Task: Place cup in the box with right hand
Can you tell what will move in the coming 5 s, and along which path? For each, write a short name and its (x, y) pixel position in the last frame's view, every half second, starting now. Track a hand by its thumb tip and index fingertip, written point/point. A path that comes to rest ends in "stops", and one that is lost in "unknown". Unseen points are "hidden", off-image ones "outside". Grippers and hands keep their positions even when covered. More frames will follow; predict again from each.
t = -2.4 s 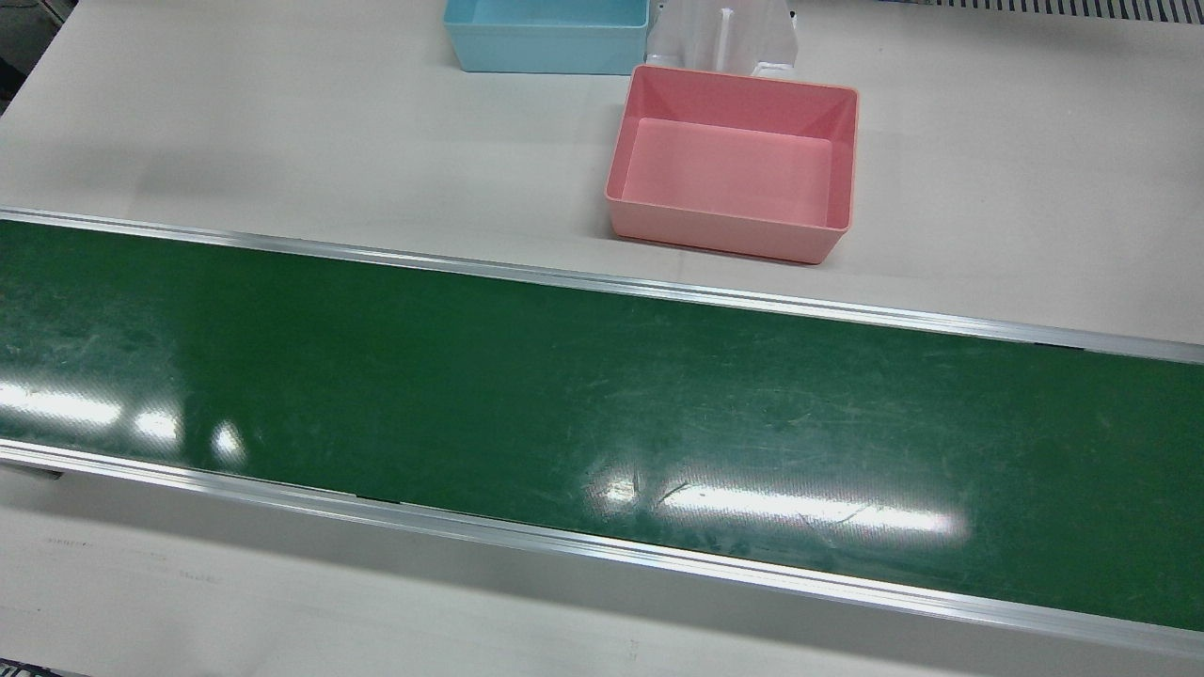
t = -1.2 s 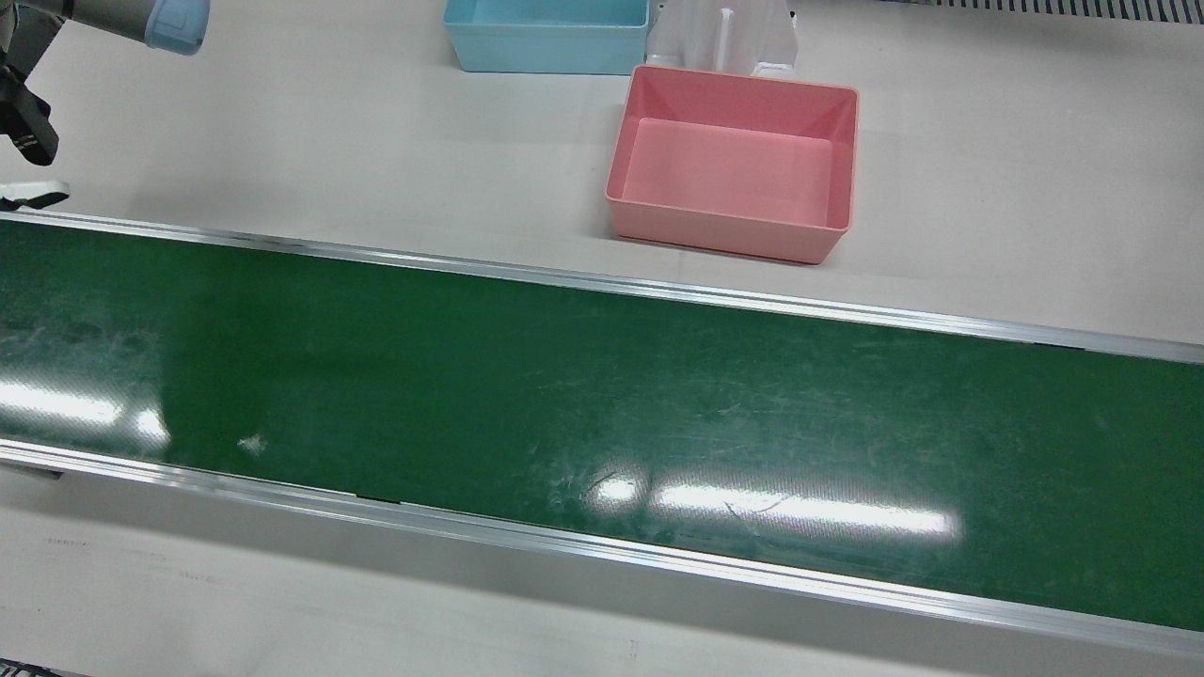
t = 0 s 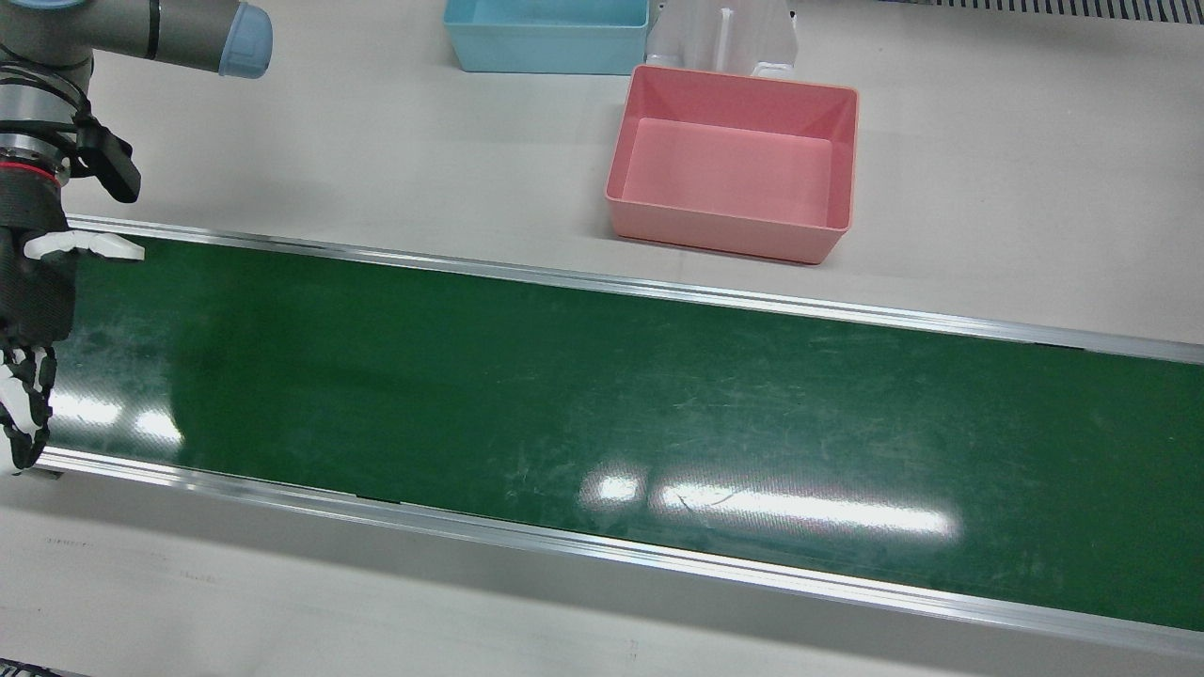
robot hand: (143, 254)/(34, 431) (157, 250)/(51, 425) (171, 246)/(68, 420) (183, 243)/(82, 415) (186, 246)/(85, 414) (187, 252)/(93, 409) (176, 280)/(122, 378) (176, 289)/(134, 369) (184, 280)/(130, 382) (188, 277)/(129, 390) (179, 295)/(137, 382)

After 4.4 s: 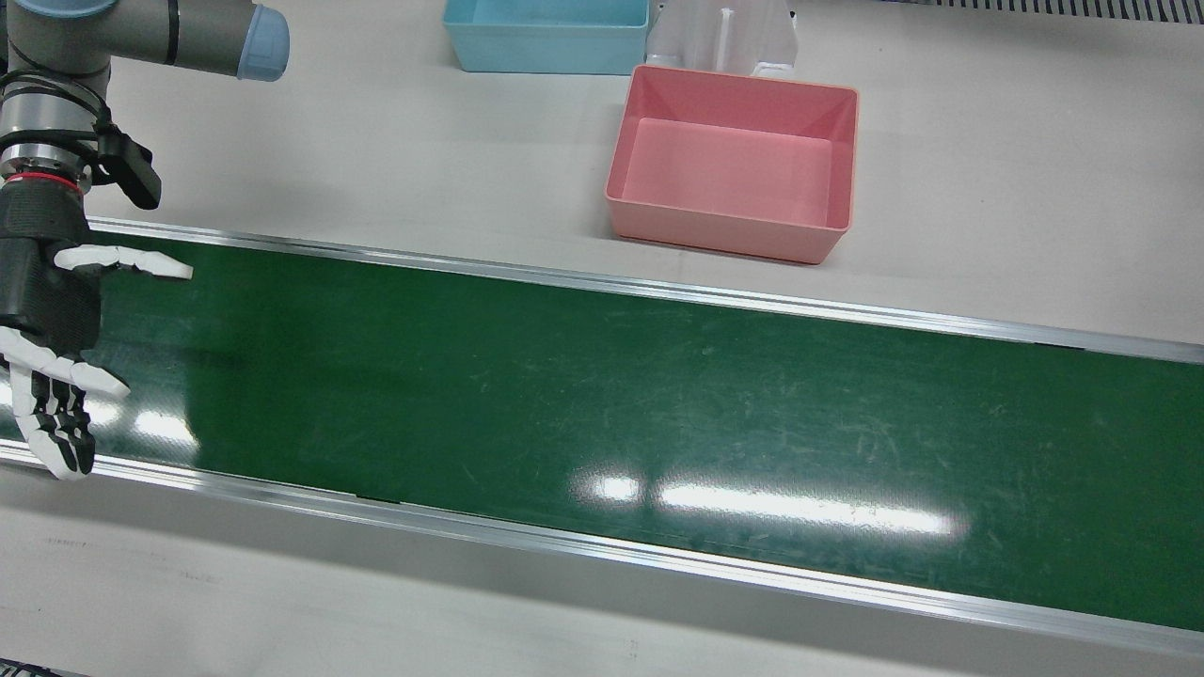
blue plastic cup: hidden hidden hidden hidden hidden (1202, 464) (1202, 463) (1194, 460) (1180, 456) (1155, 452) (1124, 448)
robot hand: (190, 273)/(128, 391) (181, 291)/(135, 384) (172, 309)/(143, 377) (175, 301)/(134, 388) (184, 282)/(119, 407) (193, 264)/(104, 426) (196, 252)/(102, 434) (203, 270)/(117, 429) (213, 296)/(134, 422) (220, 292)/(141, 423) (226, 273)/(143, 429)

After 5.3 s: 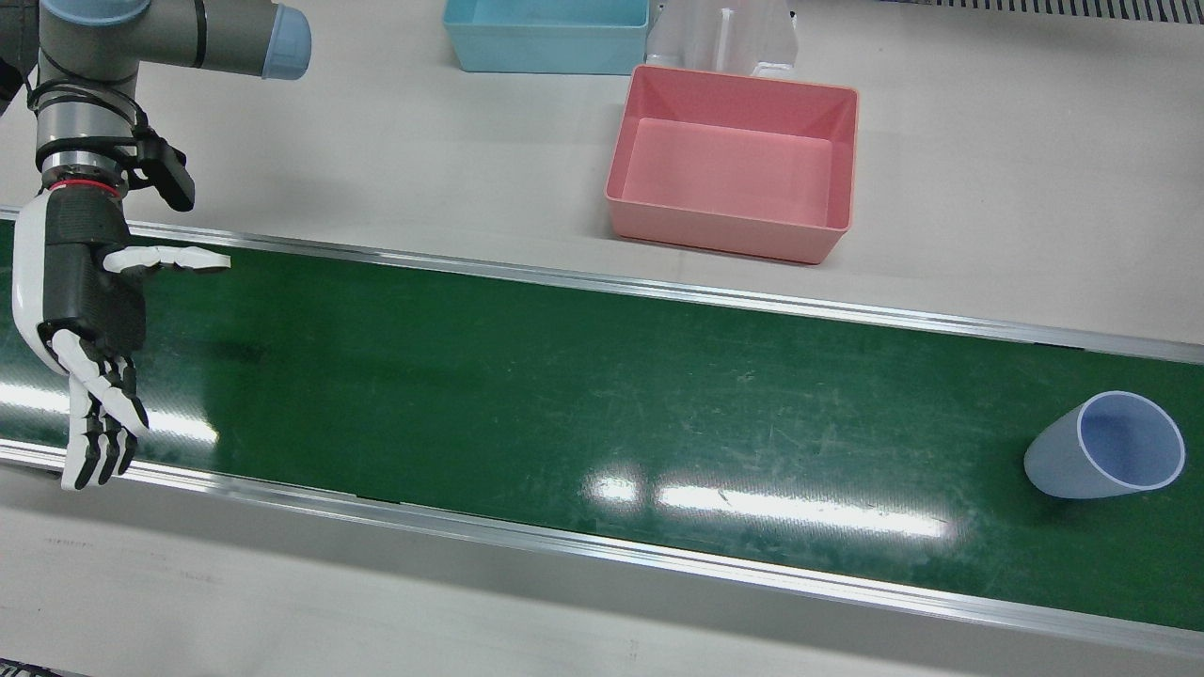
blue plastic cup: (1104, 446) (1078, 442) (1051, 438) (1025, 435) (1001, 432) (977, 429) (935, 423) (922, 421) (903, 418) (873, 414) (844, 410)
robot hand: (229, 261)/(145, 433) (240, 270)/(149, 426) (250, 278)/(154, 419) (252, 279)/(154, 418) (245, 273)/(150, 424) (238, 267)/(145, 430) (237, 258)/(152, 433) (241, 262)/(156, 433) (246, 261)/(163, 430) (256, 250)/(175, 423) (260, 244)/(181, 422)

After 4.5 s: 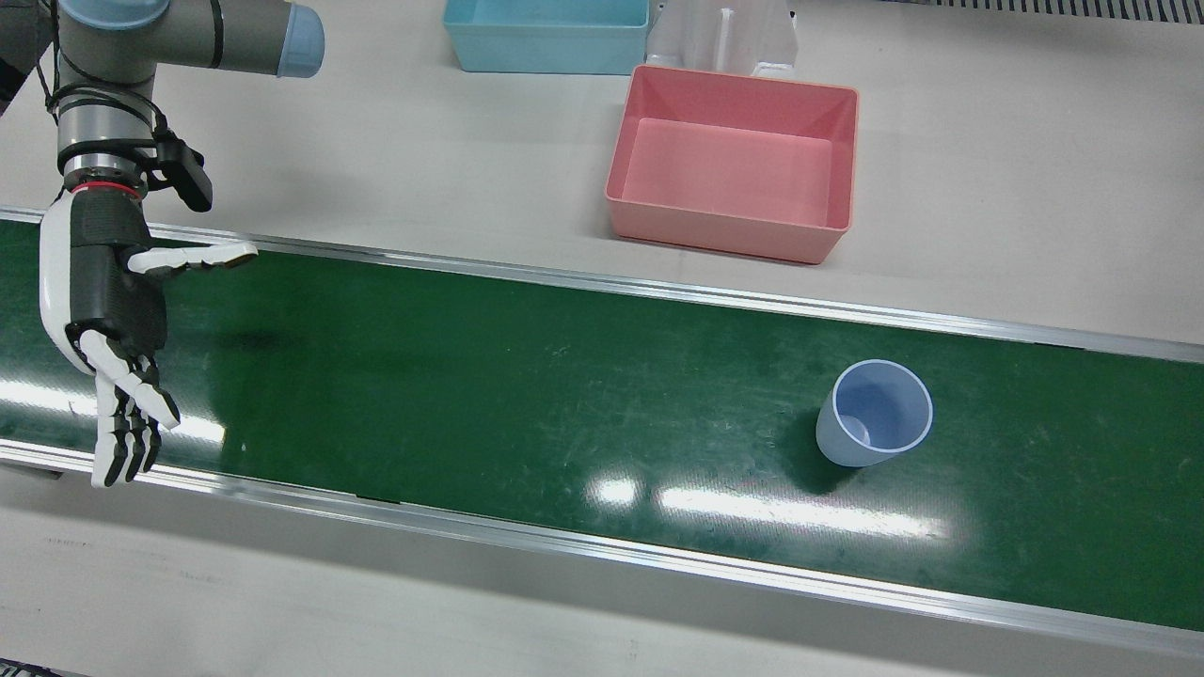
blue plastic cup: (873, 414) (844, 410) (814, 406) (784, 401) (753, 397) (723, 393) (698, 389) (675, 386) (648, 382) (622, 379) (600, 376)
robot hand: (256, 250)/(175, 423) (260, 244)/(181, 422) (264, 239)/(188, 421) (267, 237)/(192, 421) (270, 238)/(195, 421) (272, 239)/(198, 421) (275, 244)/(201, 421) (278, 251)/(205, 421) (282, 246)/(210, 421) (286, 241)/(216, 421) (290, 239)/(222, 419)

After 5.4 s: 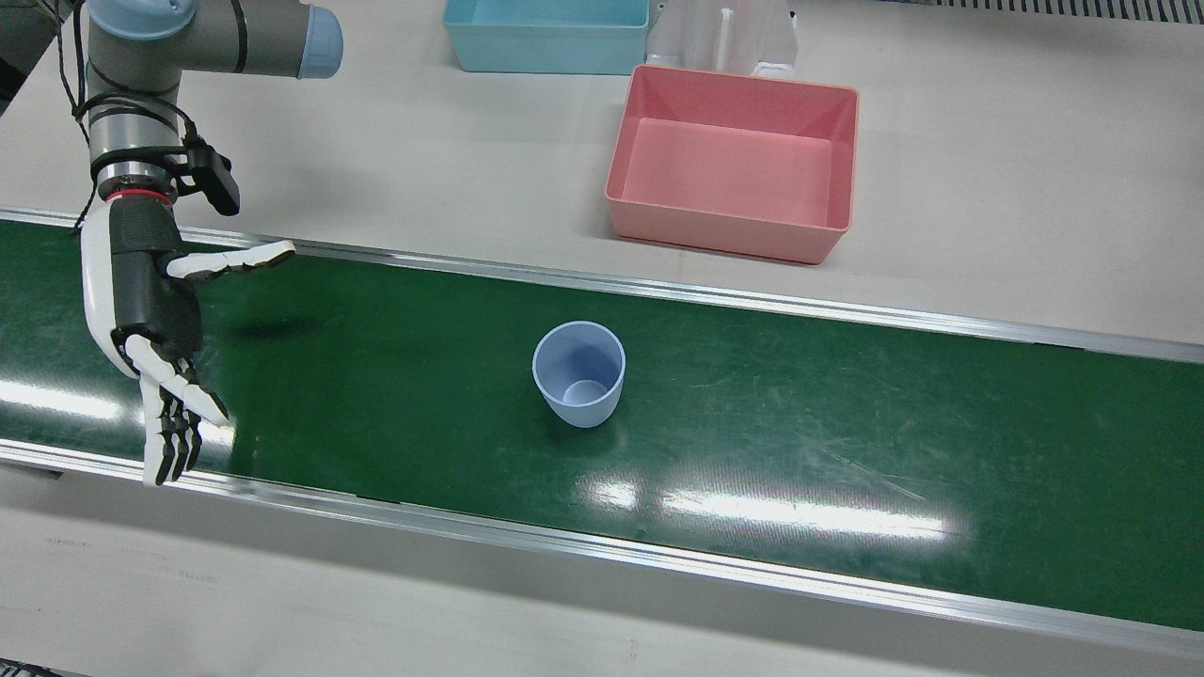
blue plastic cup: (579, 372) (547, 369) (520, 366) (502, 364) (484, 361) (456, 358) (425, 354) (398, 350) (375, 348) (351, 345) (335, 344)
robot hand: (293, 248)/(226, 421) (299, 245)/(232, 422) (308, 248)/(241, 424) (321, 262)/(258, 427) (335, 276)/(274, 430) (350, 275)/(293, 430) (367, 271)/(313, 429) (377, 268)/(325, 427) (382, 267)/(332, 424) (387, 266)/(339, 421) (385, 277)/(344, 415)

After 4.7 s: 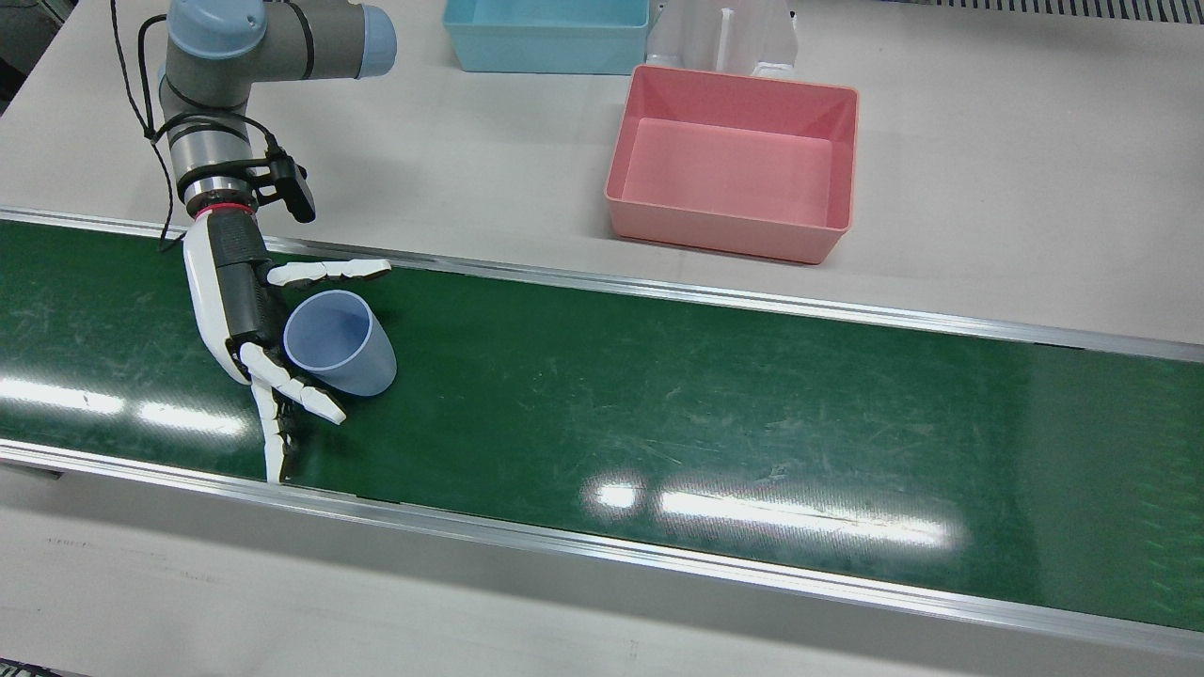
blue plastic cup: (340, 344) (331, 343) (321, 343) (393, 282) (503, 194) (609, 113) (675, 85) (672, 96) (663, 133) (653, 170) (651, 179)
robot hand: (389, 265)/(342, 419) (381, 288)/(345, 411) (373, 311)/(347, 403) (429, 252)/(433, 326) (514, 155)/(556, 217) (601, 68)/(672, 118) (674, 41)/(731, 85) (676, 35)/(731, 89) (683, 19)/(740, 95) (691, 4)/(748, 102) (562, 60)/(556, 175)

